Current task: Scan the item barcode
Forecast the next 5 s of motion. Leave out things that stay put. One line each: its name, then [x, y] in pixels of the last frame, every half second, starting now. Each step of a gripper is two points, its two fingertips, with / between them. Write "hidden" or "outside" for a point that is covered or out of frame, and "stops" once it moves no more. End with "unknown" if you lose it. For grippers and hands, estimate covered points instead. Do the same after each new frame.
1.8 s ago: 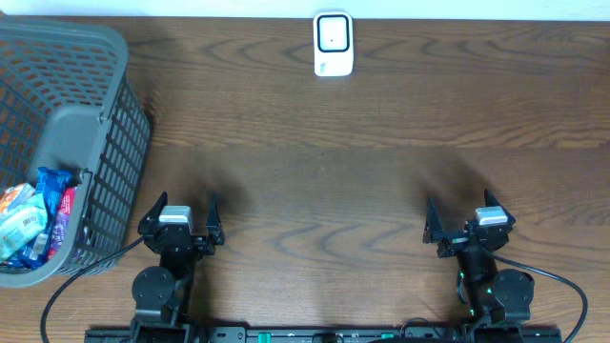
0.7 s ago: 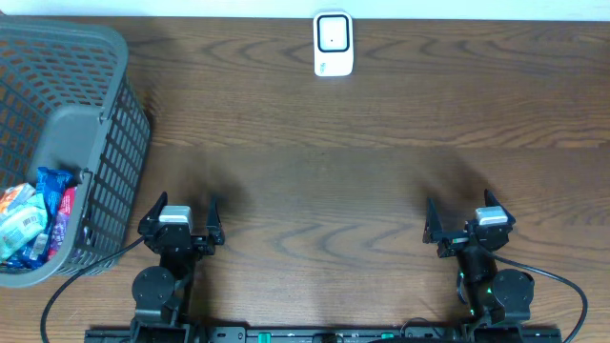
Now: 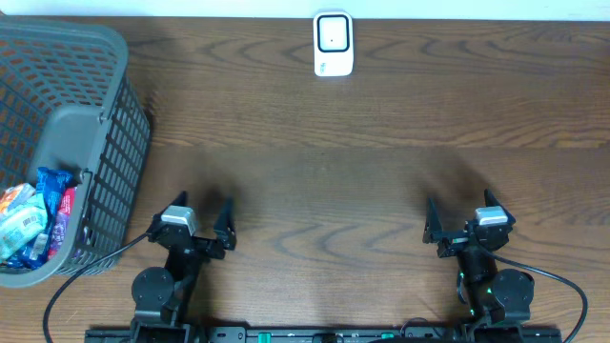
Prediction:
light teal wipes packet: [19, 227] [19, 227] [19, 227] [19, 227] [19, 227] [19, 227] hidden hidden hidden hidden [215, 31]
small orange box: [16, 200] [16, 200] [16, 200] [16, 200] [16, 200] [16, 200] hidden hidden hidden [29, 184] [29, 184]
robot's left gripper: [186, 193]/[228, 199] [210, 185]/[246, 207] [139, 134]/[195, 144] outside/[57, 25] outside outside outside/[41, 168] [13, 243]/[47, 212] [31, 225]/[34, 223] outside [128, 23]/[131, 21]

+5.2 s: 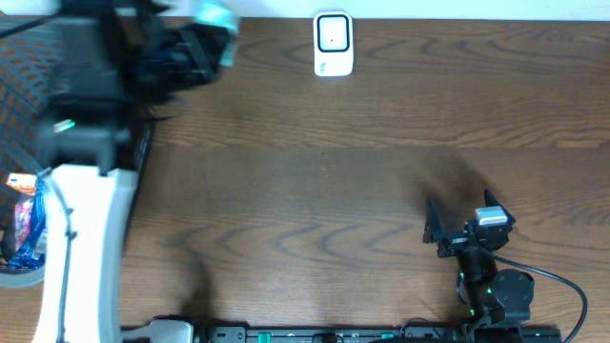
light teal wipes packet: [215, 31] [326, 88] [358, 148] stops
long blue cookie packet: [42, 217] [42, 217] [42, 217] [42, 217] [42, 217] [42, 217] [42, 215] [41, 212] [10, 141] [151, 33] [247, 91]
robot's left gripper: [230, 36]/[233, 35] [325, 98]/[331, 99] [332, 116]/[368, 126] [66, 43]/[114, 22] [4, 166]/[48, 141] [36, 190]/[76, 170] [33, 189]/[62, 176] [46, 186]/[50, 184] outside outside [273, 54]/[278, 53]

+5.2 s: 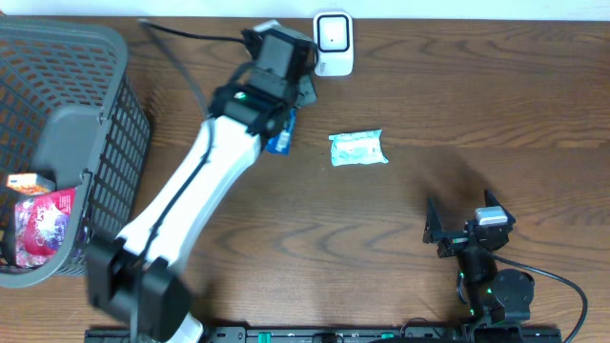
long blue cookie packet: [285, 114] [303, 140] [309, 147] [309, 147] [309, 147] [309, 147] [309, 147] [309, 147] [309, 147] [309, 147] hidden
pink and purple square pack: [48, 226] [48, 226] [48, 226] [48, 226] [48, 226] [48, 226] [46, 216] [44, 205] [86, 101] [263, 47] [393, 76]
small orange box: [30, 184] [30, 184] [30, 184] [30, 184] hidden hidden hidden hidden [47, 163] stops
robot's left gripper: [288, 78]/[292, 77] [304, 111]/[315, 105] [258, 52]/[293, 45] outside/[25, 89] [14, 211]/[53, 189] [44, 224]/[80, 202] [59, 212]/[70, 205] [40, 190]/[43, 189] [7, 58]/[10, 55] [277, 41]/[281, 41] [407, 97]/[410, 98]

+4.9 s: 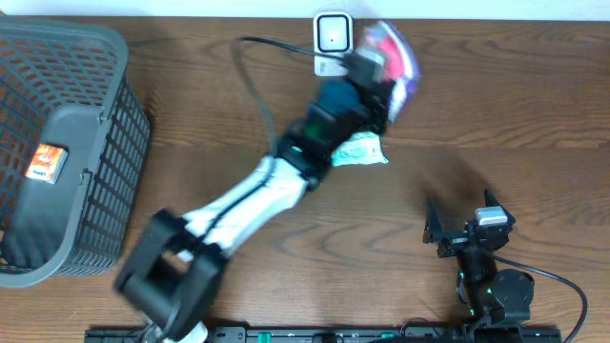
pink and purple square pack: [390, 70] [407, 102] [425, 135] stops
small orange box: [47, 163] [47, 163] [47, 163] hidden hidden hidden hidden hidden hidden hidden [207, 42]
robot's left gripper: [393, 79]/[396, 80] [403, 121]/[430, 139] [347, 49]/[394, 69] [62, 53]/[123, 41] [22, 144]/[74, 124] [32, 172]/[77, 159] [40, 168]/[79, 159] [37, 162]/[71, 155] [51, 164]/[54, 163] [18, 112]/[21, 111] [119, 33]/[121, 33]

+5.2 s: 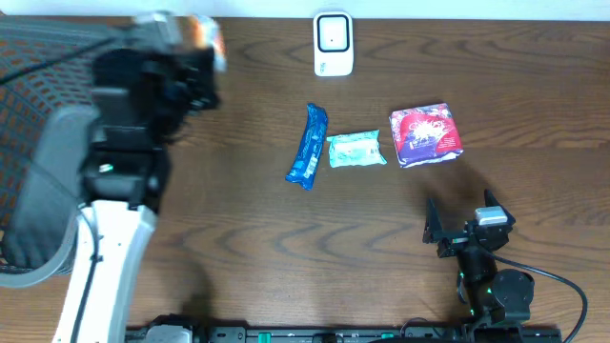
pink and purple square pack: [425, 135] [425, 135] [425, 135] [425, 135] [425, 135] [425, 135] [425, 135] [425, 135] [425, 135] [440, 128] [465, 116]
small orange box: [207, 42] [250, 105] [278, 148] stops
robot's left gripper: [210, 51]/[212, 51] [258, 115]/[260, 115] [261, 130]/[285, 127] [197, 113]/[250, 106] [188, 142]/[240, 136] stops
robot's right gripper: [430, 198]/[481, 191] [430, 198]/[481, 191] [430, 198]/[481, 191] [430, 198]/[481, 191] [430, 198]/[482, 191] [420, 206]/[468, 180] [429, 148]/[479, 137] [431, 101]/[472, 108] [437, 118]/[471, 130] [433, 123]/[451, 129] [445, 126]/[445, 127]

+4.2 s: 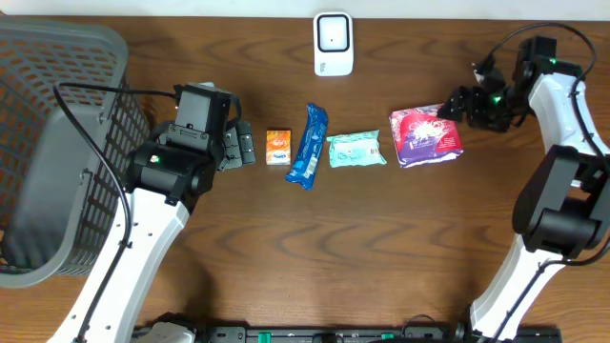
pink and purple square pack: [425, 135] [450, 123] [475, 111] [469, 114] [428, 127] [417, 129] [414, 129] [418, 124] [447, 102] [455, 116] [455, 116]
robot's right gripper: [440, 114]/[466, 121] [433, 130]/[437, 132] [470, 103]/[472, 103] [500, 110]/[502, 110] [411, 90]/[435, 91] [454, 86]/[486, 92] [433, 118]/[451, 128] [437, 119]/[437, 119] [472, 87]/[472, 87] [466, 95]/[490, 94] [449, 84]/[475, 86]

